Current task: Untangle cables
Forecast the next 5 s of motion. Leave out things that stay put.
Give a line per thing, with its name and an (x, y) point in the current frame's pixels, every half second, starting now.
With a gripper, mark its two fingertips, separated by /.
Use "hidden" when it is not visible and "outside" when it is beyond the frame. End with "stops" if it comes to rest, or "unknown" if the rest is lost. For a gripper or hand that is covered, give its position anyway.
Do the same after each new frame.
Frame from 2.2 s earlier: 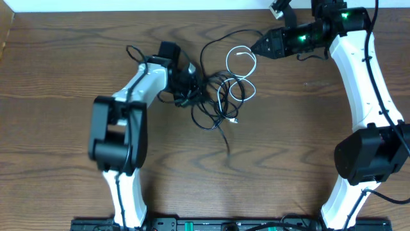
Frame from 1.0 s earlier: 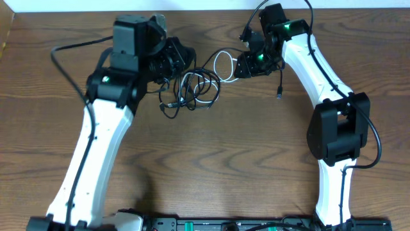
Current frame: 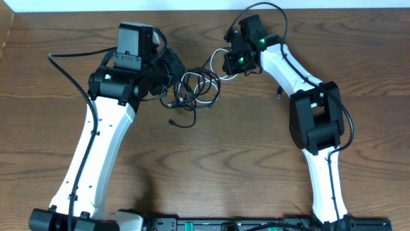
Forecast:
white cable: (208, 78) (249, 56) (300, 63) (352, 78) (300, 64) (287, 58) (268, 53) (262, 53) (298, 64) (337, 85) (328, 103)
black cable: (192, 94) (193, 95) (199, 98) (205, 101) stops
black cable: (210, 82) (214, 82) (222, 87) (231, 92) stops
robot's left gripper: (182, 68)/(183, 67) (175, 72)/(190, 59) (173, 82)/(193, 67) (175, 87)/(195, 72) stops
robot's right gripper: (224, 68)/(224, 68) (269, 9)/(269, 9) (336, 11)/(336, 11) (407, 25)/(407, 25) (328, 38)/(328, 38) (296, 21)/(296, 21) outside (274, 14)/(274, 14) (358, 11)/(358, 11) outside (382, 84)/(400, 91)

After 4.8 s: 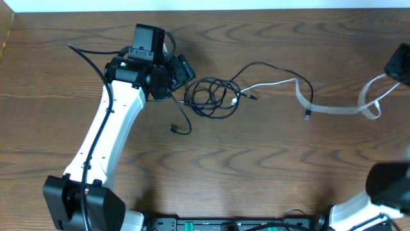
white cable: (333, 101) (320, 105) (312, 106) (312, 105) (311, 104) (308, 98) (306, 96) stops
black cable: (205, 101) (205, 101) (205, 101) (205, 101) (206, 101) (210, 99) (215, 99) (217, 97) (217, 95) (216, 93) (211, 94)
black cable: (231, 94) (231, 94) (231, 95) (231, 95) (231, 95) (237, 94) (240, 93) (240, 93) (240, 93) (240, 93) (235, 94)
robot's left gripper: (173, 87)/(193, 73) (173, 86)/(193, 73) (173, 86)/(193, 73) (176, 88)/(197, 75) (176, 87)/(197, 75) (176, 87)/(197, 75) (197, 73)/(223, 66) (225, 78)/(250, 72) (230, 88)/(247, 80) (230, 86)/(242, 80) (231, 88)/(232, 88)
robot's right gripper: (401, 79)/(405, 81) (342, 69)/(368, 76) (292, 74)/(310, 77) (284, 83)/(295, 86) (288, 80)/(288, 80) (390, 13)/(390, 13) (344, 32)/(356, 34) (340, 33)/(359, 36) (340, 33)/(359, 36) (335, 35)/(354, 39) (328, 33)/(347, 36)

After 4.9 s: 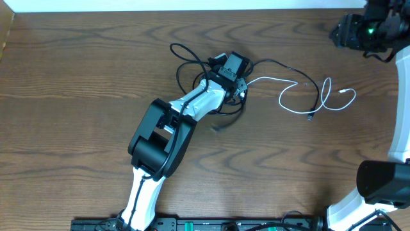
white cable: (306, 96) (300, 96) (301, 97) (301, 98) (300, 97) (324, 66) hidden (409, 58) (402, 49) hidden hidden
black cable: (211, 92) (210, 102) (211, 104) (211, 103) (210, 101) stops
black cable: (236, 92) (234, 102) stops
robot's left gripper: (233, 86)/(234, 86) (221, 93)/(222, 93) (217, 80)/(218, 80) (207, 83)/(213, 82) (194, 86)/(224, 81) stops
robot's right gripper: (330, 33)/(348, 36) (313, 35)/(330, 36) (281, 55)/(296, 55) (276, 80)/(291, 82) (281, 92)/(283, 92) (320, 28)/(320, 28) outside outside outside (324, 29)/(348, 41) (263, 49)/(289, 51)

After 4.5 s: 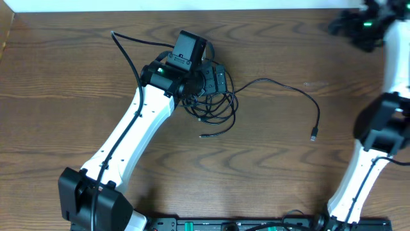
black cable: (210, 99) (210, 98) (209, 97) (209, 95) (208, 95) (210, 91) (228, 81) (250, 78) (261, 78) (265, 77) (265, 77)
black cable: (232, 104) (231, 102) (231, 101) (231, 100) (231, 100) (231, 100) (239, 97) (251, 97) (258, 99) stops
robot's left gripper: (194, 87)/(225, 81) (194, 87)/(225, 81) (172, 88)/(198, 81) (161, 76)/(185, 67) (148, 90)/(170, 79) (151, 91)/(170, 81) (165, 85)/(186, 78) (182, 83)/(204, 77) (207, 64)/(230, 69) (215, 68)/(236, 76) (215, 72)/(230, 81)
robot's right gripper: (324, 29)/(348, 41) (263, 49)/(289, 51) (244, 55)/(268, 53) (215, 82)/(236, 74) (214, 85)/(226, 79) (225, 69)/(225, 69) (264, 36)/(264, 36) (278, 40)/(278, 40) (292, 48)/(292, 48) (308, 42)/(308, 42) (307, 41)/(307, 41)

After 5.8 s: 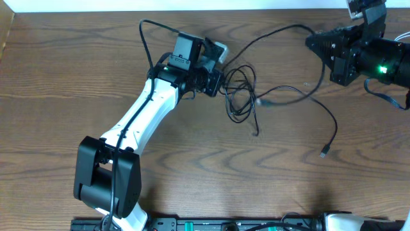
black cable: (263, 77) (243, 71) (211, 77) (205, 80) (199, 84) (190, 86) (185, 83) (190, 75) (198, 63) (214, 74) (219, 89)
black cable: (260, 101) (238, 98) (206, 103) (202, 97) (198, 92) (189, 92) (185, 90) (211, 81) (254, 70) (259, 71) (257, 75)
robot's left gripper: (223, 79)/(224, 80) (202, 48)/(203, 48) (213, 26)/(214, 26) (198, 22)/(199, 22) (191, 19)/(192, 19) (168, 25)/(169, 25) (166, 25)/(167, 24) (132, 23)/(133, 22) (85, 35)/(86, 34) (124, 73)/(124, 72) (160, 90)/(174, 83)
robot's right gripper: (307, 41)/(307, 41) (311, 29)/(311, 29) (292, 37)/(309, 36) (272, 47)/(297, 42) (212, 65)/(231, 54) (179, 74)/(202, 68) (181, 83)/(192, 81) (220, 70)/(220, 70) (280, 62)/(280, 62) (280, 67)/(280, 67) (266, 68)/(266, 68)

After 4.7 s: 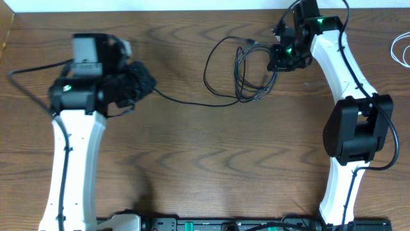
black cable: (222, 80) (218, 95) (210, 91) (204, 94) (199, 96) (199, 96) (198, 97) (197, 99) (198, 98) (191, 78) (204, 95)
black cable: (255, 73) (258, 77) (254, 63) (247, 68) (243, 71) (243, 70) (243, 72) (238, 74) (240, 73) (240, 65) (250, 76)
robot's left gripper: (154, 82)/(155, 81) (160, 90)/(177, 81) (186, 77)/(206, 71) (212, 52)/(228, 52) (216, 56)/(231, 54) (217, 56)/(227, 53) (213, 55)/(223, 50) (215, 57)/(222, 53) (219, 57)/(220, 57) (172, 45)/(173, 45) (117, 35)/(117, 35)
robot's right gripper: (270, 68)/(270, 68) (263, 69)/(263, 69) (255, 57)/(255, 57) (250, 62)/(250, 62) (236, 69)/(236, 69) (242, 68)/(242, 68) (238, 71)/(238, 71) (233, 74)/(233, 74) (245, 66)/(245, 66) (267, 68)/(267, 68) (286, 80)/(286, 80)

